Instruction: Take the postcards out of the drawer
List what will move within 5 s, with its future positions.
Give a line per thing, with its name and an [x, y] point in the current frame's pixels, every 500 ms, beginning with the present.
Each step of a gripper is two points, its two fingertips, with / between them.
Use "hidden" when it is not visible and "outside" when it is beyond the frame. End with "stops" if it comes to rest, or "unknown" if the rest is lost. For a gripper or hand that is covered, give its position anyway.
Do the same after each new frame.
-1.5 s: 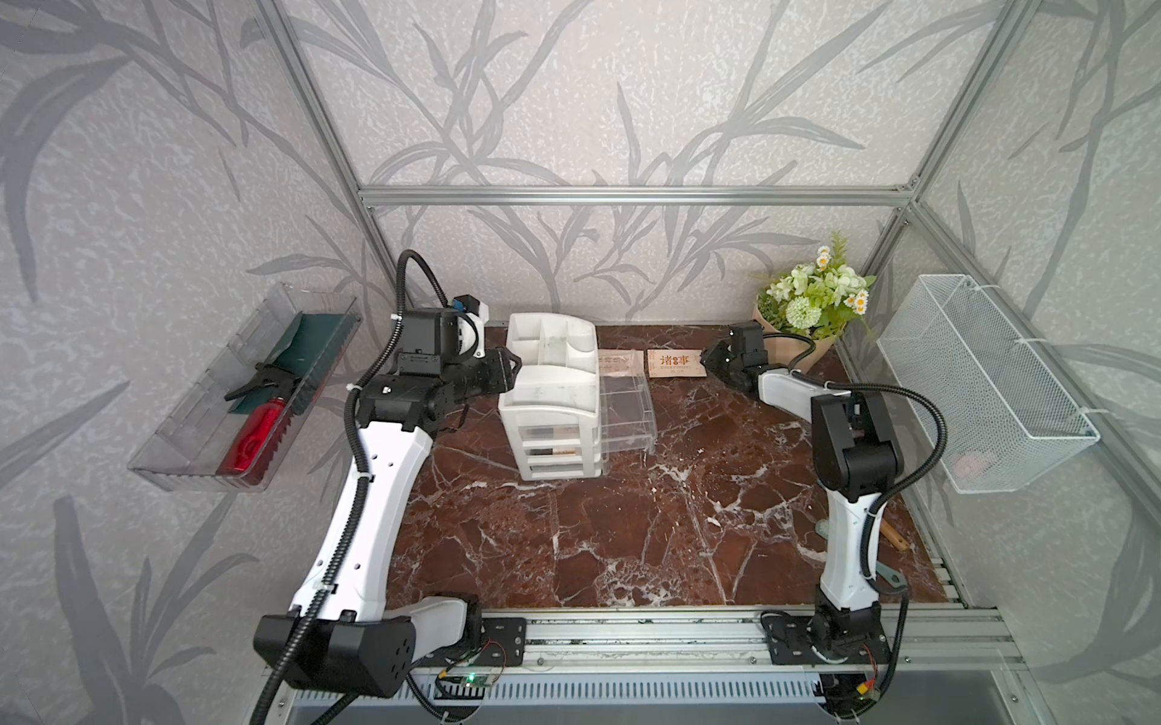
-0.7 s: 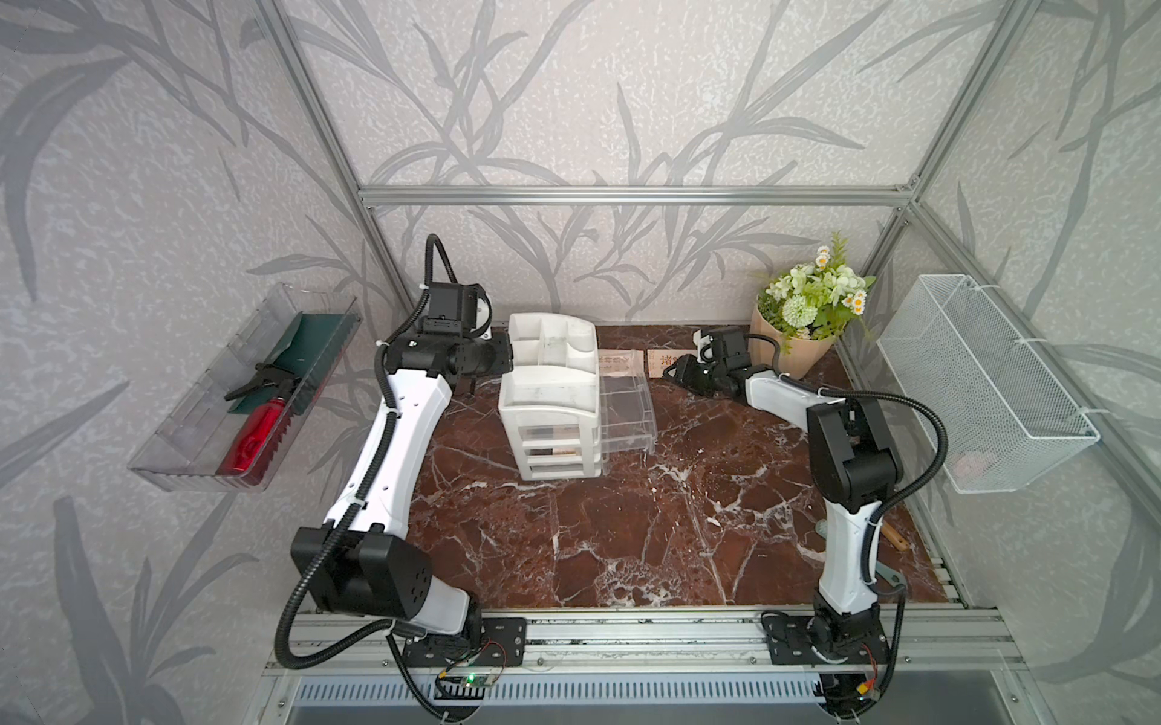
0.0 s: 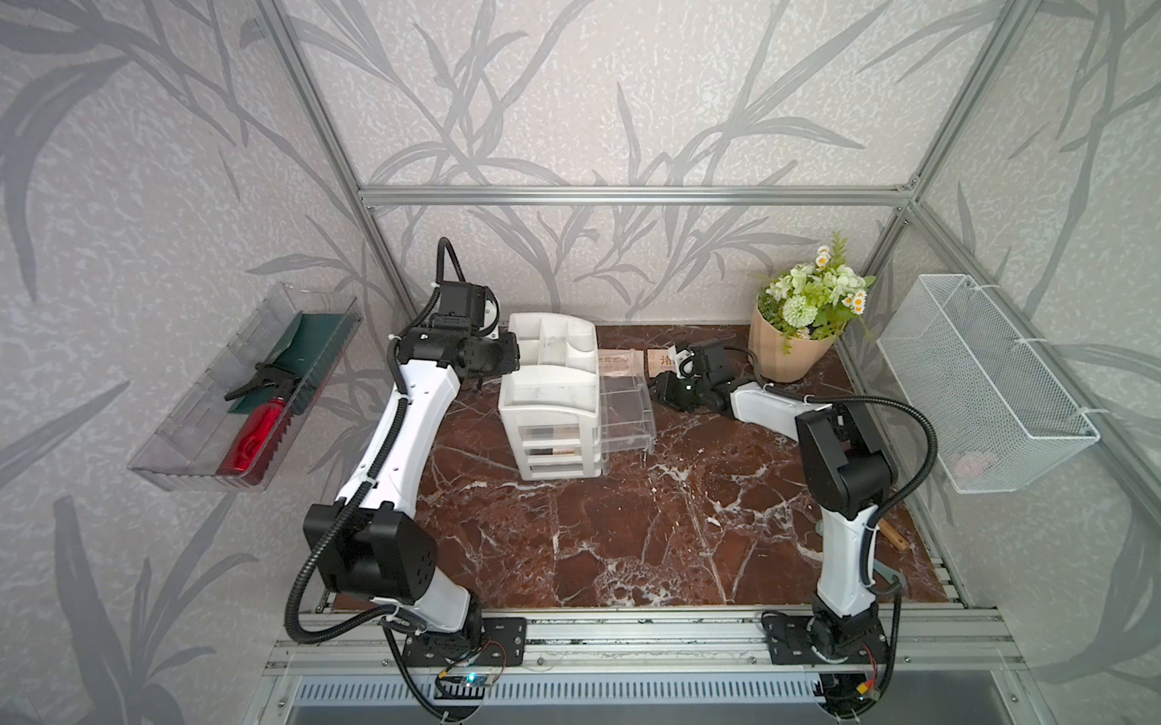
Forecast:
clear plastic drawer: [620, 402] [594, 404] [567, 405] [551, 406] stops
robot's right gripper: [641, 392]/[651, 397] [619, 403]/[629, 407] [591, 410]/[602, 413] [593, 412]/[603, 413] [595, 409]/[604, 410] [594, 410]/[602, 411] [593, 412]/[601, 412] [598, 412]/[605, 413] [595, 410]/[602, 411] [598, 409]/[600, 409] [613, 405]/[615, 405]

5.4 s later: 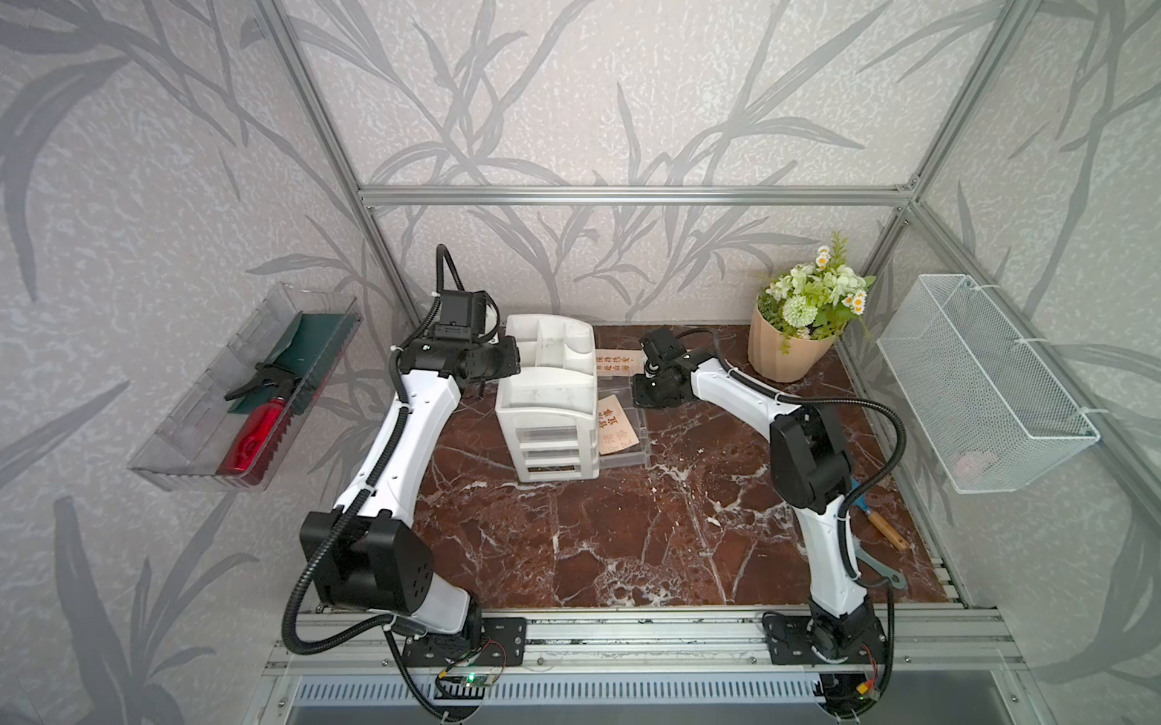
robot's right gripper: [641, 401]/[642, 401] [645, 401]/[649, 401] [640, 391]/[648, 391] [615, 402]/[626, 401] [612, 408]/[628, 407] [612, 411]/[630, 409] [610, 413]/[629, 411] [607, 418]/[621, 418] [609, 419]/[617, 420] [604, 415]/[610, 417] [604, 413]/[607, 414]

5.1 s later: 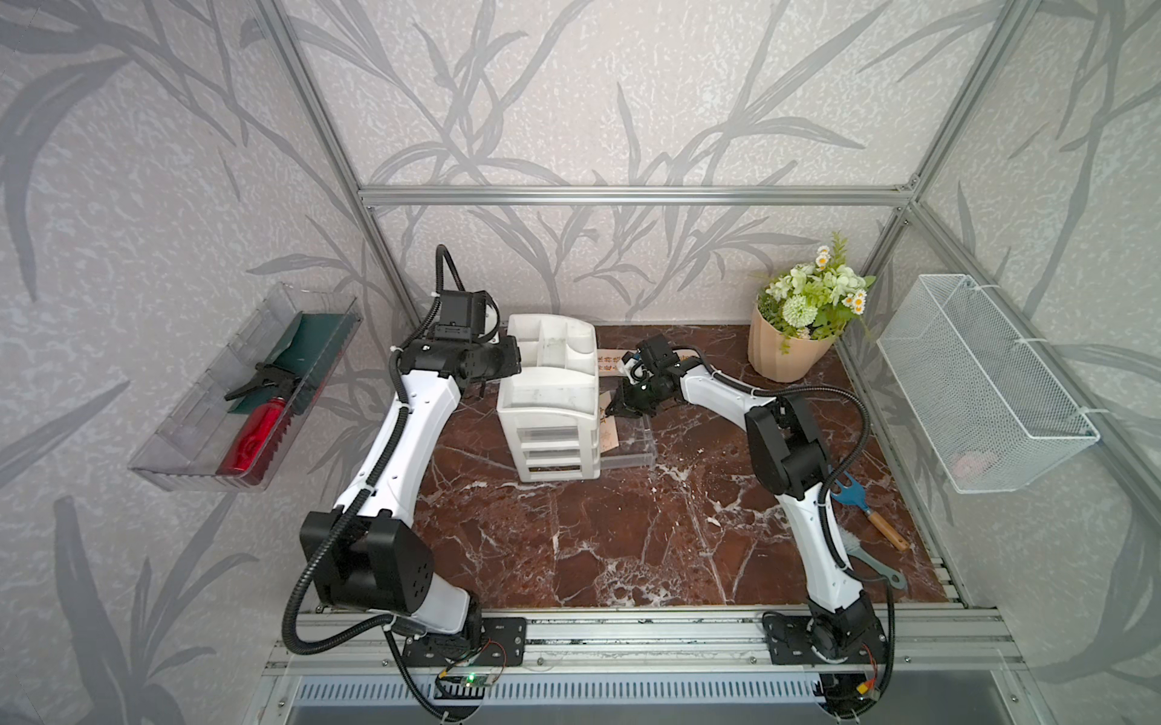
peach postcard with red characters: [599, 422] [600, 422] [613, 404] [636, 365] [632, 326] [629, 298] [609, 289] [599, 294] [594, 293] [589, 295] [577, 298]
robot's left gripper: [511, 359]/[515, 359] [508, 360]/[517, 358] [501, 354]/[514, 351] [505, 345]/[519, 343] [540, 338]/[554, 337] [556, 335]/[570, 331] [566, 328]/[581, 322] [567, 326]/[582, 320] [567, 327]/[582, 321] [564, 321]/[578, 316] [564, 315]/[565, 314]
robot's right gripper: [604, 413]/[607, 414] [607, 413]/[607, 414] [620, 397]/[621, 397] [649, 352]/[650, 353] [647, 313]/[648, 314] [648, 293]/[648, 294] [624, 284]/[625, 285] [614, 296]/[615, 296] [620, 287]/[620, 288] [607, 295]/[607, 296] [604, 302]/[604, 303]

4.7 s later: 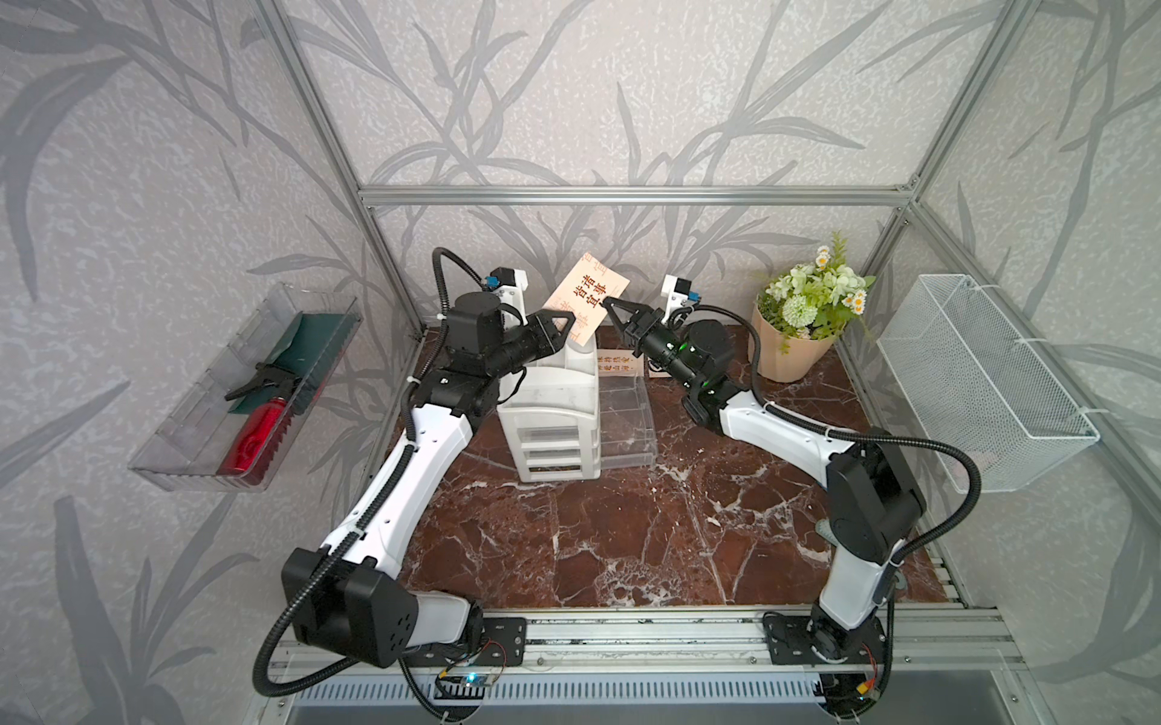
peach postcard with red characters: [586, 297] [572, 299] [575, 306] [606, 334] [616, 342] [619, 343] [691, 353] [697, 396] [688, 397] stops
robot's left gripper: [563, 319]/[571, 316] [560, 313]/[561, 313] [553, 313]/[554, 312] [585, 342]/[585, 342] [594, 349]/[595, 349] [585, 344]/[592, 344] [546, 336]/[559, 335] [517, 338]/[531, 336] [516, 341]/[531, 339] [515, 345]/[530, 343] [507, 352]/[522, 350]
robot's right gripper: [606, 299]/[606, 300] [603, 308]/[604, 311] [635, 295]/[642, 302] [650, 302]/[660, 305] [639, 332]/[644, 336] [649, 333]/[649, 333] [715, 349]/[716, 349] [717, 390]/[717, 390] [710, 394]/[711, 395] [705, 403]/[711, 408] [708, 400]/[717, 407]

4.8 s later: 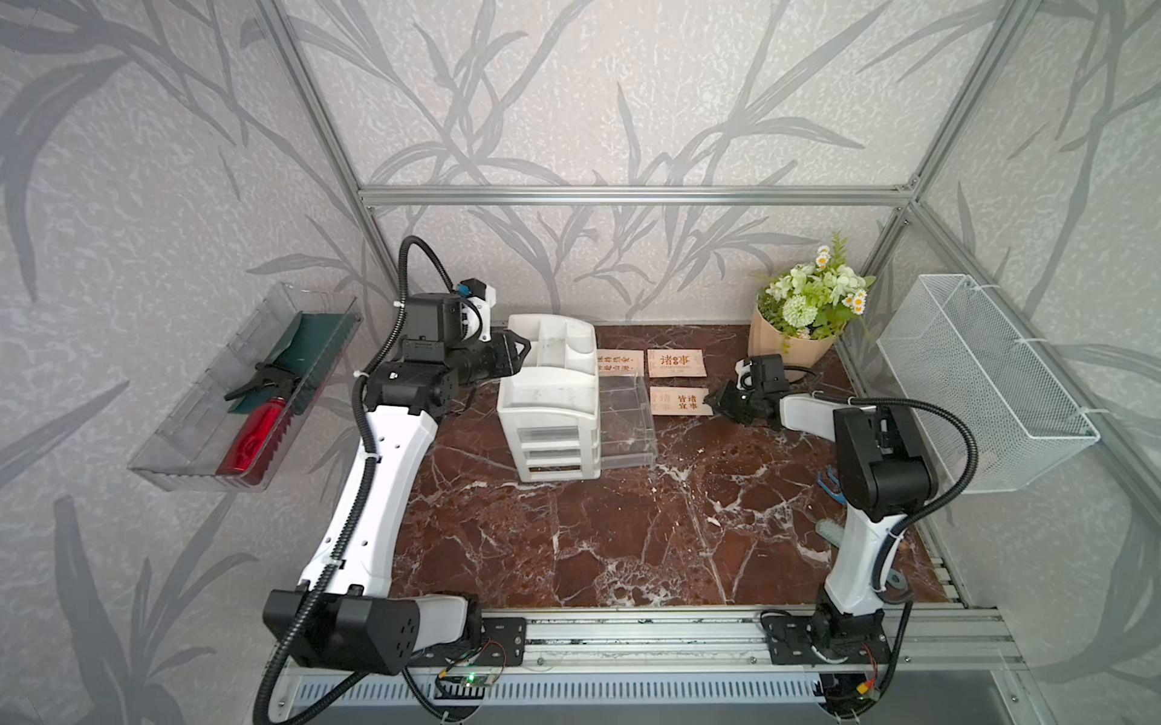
clear plastic drawer: [620, 420] [620, 420] [620, 420] [615, 421] [602, 422] [586, 422] [568, 422] [557, 422] stops
robot's left gripper: [512, 347]/[527, 345] [496, 361]/[513, 359] [497, 363]/[511, 361] [503, 359]/[512, 357] [506, 358]/[511, 357] [509, 357]/[513, 357] [509, 356]/[513, 355] [502, 344]/[518, 341] [464, 327]/[501, 322] [426, 326]/[481, 315] [425, 410]/[471, 395]
robot's right gripper: [705, 400]/[714, 406] [710, 400]/[720, 406] [685, 406]/[692, 409] [665, 411]/[672, 413] [641, 413]/[648, 415] [614, 420]/[621, 421] [595, 426]/[602, 428] [627, 414]/[636, 415] [676, 398]/[701, 399] [745, 371]/[786, 378] [772, 392]/[817, 402]

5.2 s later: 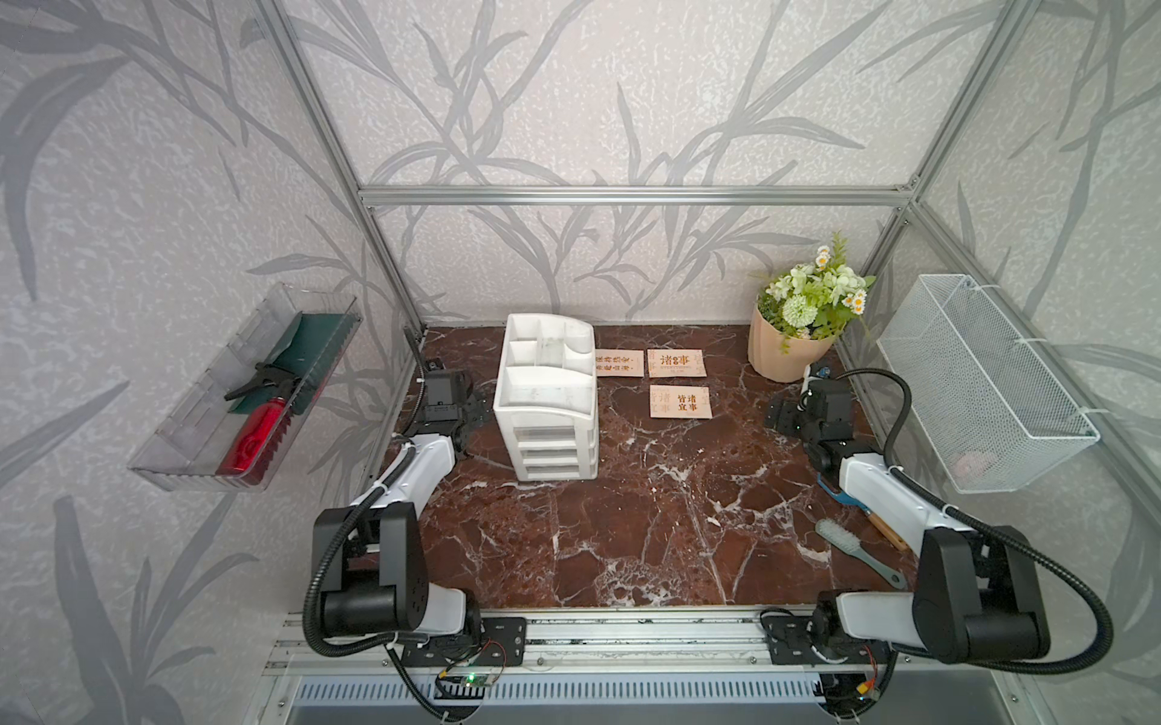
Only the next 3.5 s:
robot's left gripper: [427, 417]/[472, 402] [442, 429]/[486, 417] [457, 437]/[499, 430] [451, 428]/[495, 420] stops
robot's right gripper: [772, 403]/[817, 411] [768, 416]/[813, 420] [748, 427]/[792, 425] [748, 423]/[792, 420] [746, 423]/[790, 419] [746, 423]/[789, 419] [738, 426]/[778, 418] [739, 426]/[779, 418]

